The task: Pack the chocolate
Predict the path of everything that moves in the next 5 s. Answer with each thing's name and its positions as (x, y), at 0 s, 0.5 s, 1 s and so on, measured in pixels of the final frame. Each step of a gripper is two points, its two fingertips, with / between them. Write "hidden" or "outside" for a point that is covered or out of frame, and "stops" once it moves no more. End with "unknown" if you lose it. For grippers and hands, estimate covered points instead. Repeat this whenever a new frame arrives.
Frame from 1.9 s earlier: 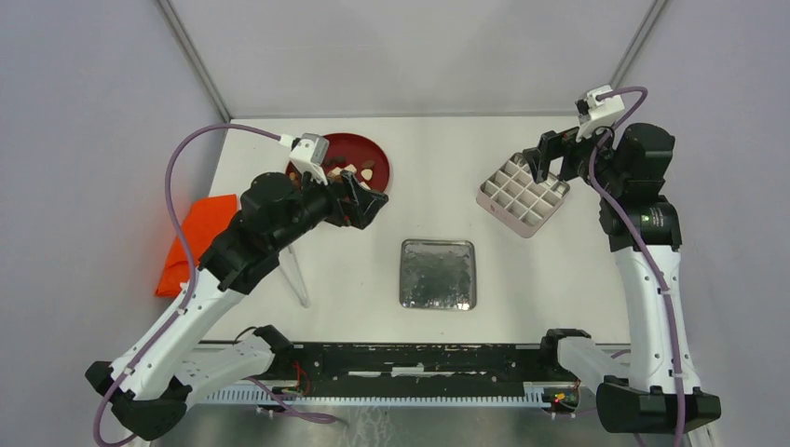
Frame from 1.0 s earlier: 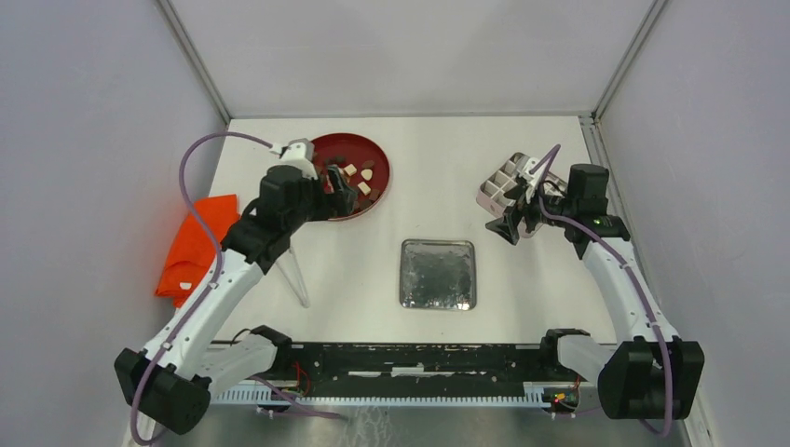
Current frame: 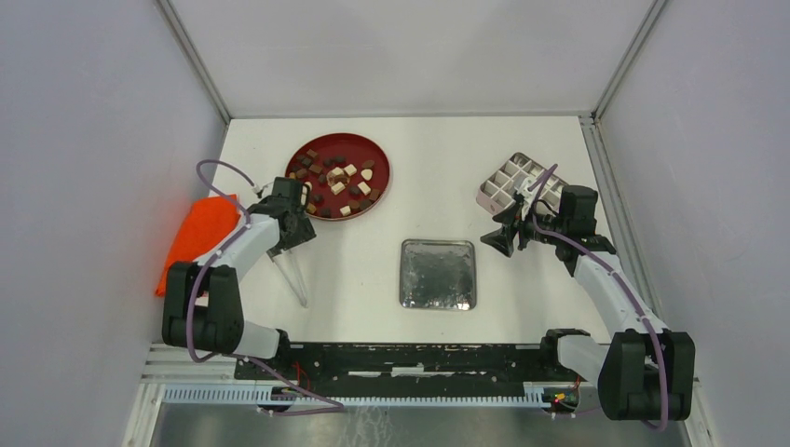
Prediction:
metal tongs with white handle: (279, 252) (279, 252) (281, 250) (289, 246) (310, 234) (331, 207) (385, 198) (414, 194) (420, 195) (421, 201) (420, 207)
robot's left gripper: (280, 250)/(304, 239) (284, 246)/(296, 240) (292, 244)/(293, 243) (296, 234)/(296, 234) (312, 214)/(312, 214) (336, 189)/(336, 189) (407, 179)/(407, 179) (422, 178)/(422, 178) (430, 182)/(431, 184) (379, 190)/(390, 208) (412, 199)/(423, 210)
robot's right gripper: (481, 238)/(492, 218) (480, 239)/(491, 220) (480, 241)/(490, 223) (479, 245)/(486, 225) (476, 247)/(482, 224) (450, 243)/(451, 211) (430, 207)/(430, 189) (417, 210)/(414, 196) (408, 207)/(408, 207) (410, 214)/(410, 214) (411, 223)/(411, 223)

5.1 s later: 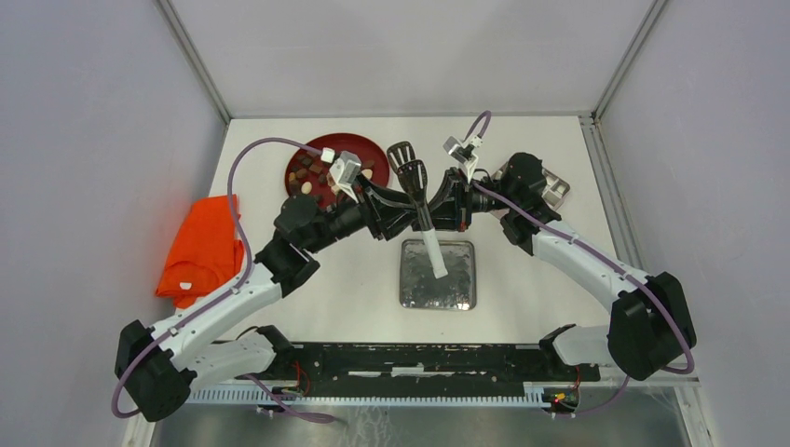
metal tongs with white handle: (420, 209) (419, 208) (404, 187) (408, 171) (410, 168) (413, 168) stops
robot's left gripper: (416, 197)/(425, 208) (428, 197)/(428, 197) (399, 176)/(399, 176) (410, 154)/(410, 154) (410, 150)/(410, 150) (419, 150)/(419, 150) stops
robot's right gripper: (411, 224)/(411, 224) (413, 227)/(412, 223) (450, 187)/(455, 160) (424, 209)/(418, 184) (435, 178)/(433, 152) (413, 205)/(411, 180) (412, 204)/(410, 189) (411, 202)/(410, 189) (411, 201)/(410, 190) (411, 200)/(409, 190) (413, 209)/(408, 187)

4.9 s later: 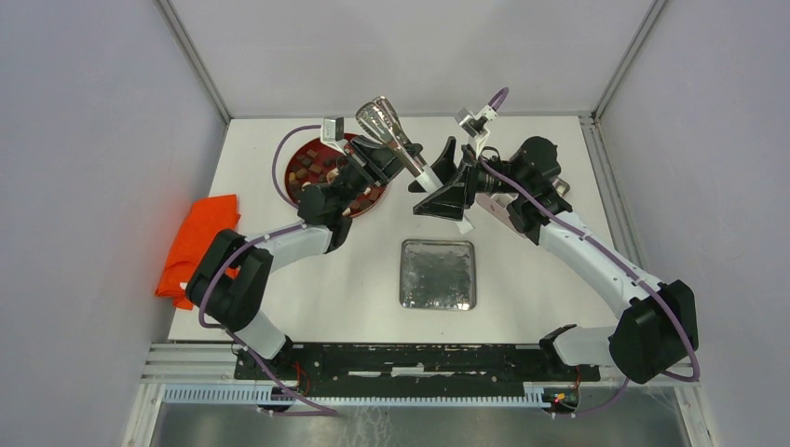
metal tongs with white handle: (418, 167) (419, 167) (420, 168) (420, 168) (421, 168) (419, 164) (417, 158) (412, 168) (407, 183) (406, 188) (406, 191)
robot's left gripper: (420, 145)/(420, 145) (421, 146)/(421, 146) (422, 147)/(422, 147) (422, 146)/(421, 147) (411, 149)/(408, 151) (378, 171)/(377, 173) (327, 187)/(339, 187) (305, 211)/(329, 213) (293, 221)/(318, 223) stops
robot's right gripper: (413, 208)/(408, 187) (412, 208)/(408, 189) (410, 202)/(409, 193) (410, 203)/(409, 194) (414, 203)/(411, 194) (422, 196)/(422, 186) (418, 178)/(424, 168) (413, 189)/(418, 179) (413, 201)/(417, 192) (413, 206)/(417, 197) (414, 209)/(418, 199)

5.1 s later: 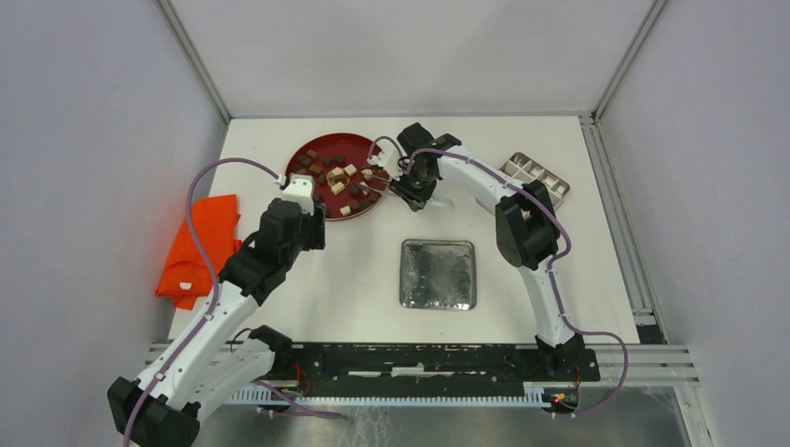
metal tongs with white handle: (406, 191) (406, 193) (405, 196) (403, 196) (401, 195) (393, 179) (419, 155) (427, 156) (428, 161) (428, 166) (427, 171)
robot's left gripper: (299, 221)/(322, 224) (301, 221)/(324, 224) (303, 222)/(325, 225) (303, 222)/(325, 225) (303, 222)/(326, 225) (309, 219)/(331, 223) (344, 199)/(362, 208) (384, 170)/(393, 175) (411, 170)/(426, 162) (411, 165)/(424, 153) (423, 157)/(426, 153)
robot's right gripper: (414, 209)/(418, 199) (414, 215)/(419, 206) (415, 215)/(419, 207) (410, 214)/(414, 206) (409, 212)/(413, 204) (403, 200)/(406, 192) (421, 181)/(424, 172) (423, 188)/(425, 181) (426, 188)/(430, 180) (427, 190)/(431, 181) (428, 195)/(432, 184)

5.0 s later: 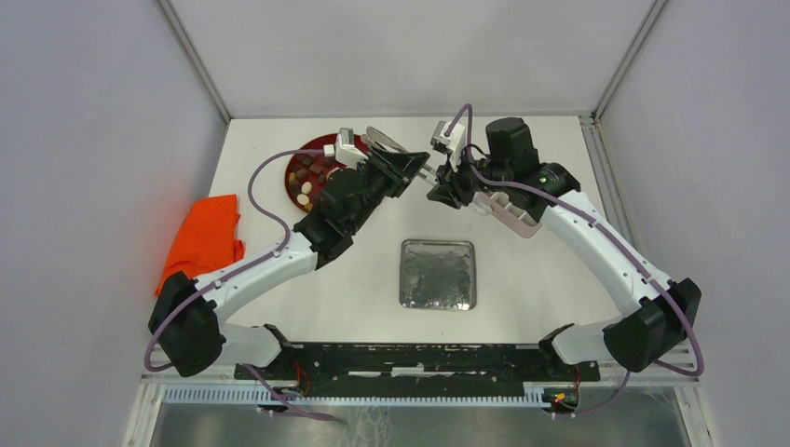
robot's left gripper: (423, 157)/(426, 153) (424, 162)/(426, 158) (423, 164)/(426, 160) (423, 165)/(425, 160) (423, 165)/(425, 160) (423, 165)/(425, 160) (423, 165)/(425, 160) (422, 170)/(429, 153) (388, 192)/(404, 179) (311, 188)/(343, 183) (285, 191)/(323, 189)
robot's right gripper: (428, 195)/(432, 184) (423, 197)/(431, 177) (423, 196)/(430, 179) (423, 195)/(428, 185) (424, 195)/(428, 185) (422, 194)/(427, 182) (424, 193)/(428, 182) (427, 194)/(431, 186) (443, 182)/(447, 175) (436, 184)/(441, 176) (417, 184)/(422, 175)

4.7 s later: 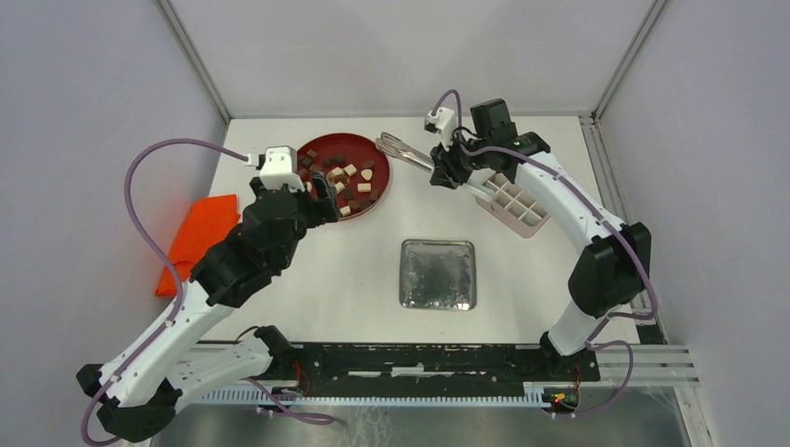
metal tongs with white handle: (436, 169) (422, 177) (413, 182) (411, 182) (409, 182) (408, 180) (406, 177) (410, 175) (465, 183) (520, 191) (536, 203)
robot's left gripper: (298, 190)/(334, 187) (270, 196)/(306, 190) (278, 215)/(312, 211) (277, 215)/(311, 211) (279, 214)/(312, 210) stops
robot's right gripper: (431, 181)/(436, 172) (412, 189)/(417, 180) (412, 194)/(417, 186) (410, 193)/(416, 184) (410, 194)/(415, 184) (407, 193)/(413, 184) (404, 192)/(410, 184) (404, 186)/(409, 177) (443, 188)/(449, 178) (517, 206)/(525, 199) (530, 209)/(539, 203)

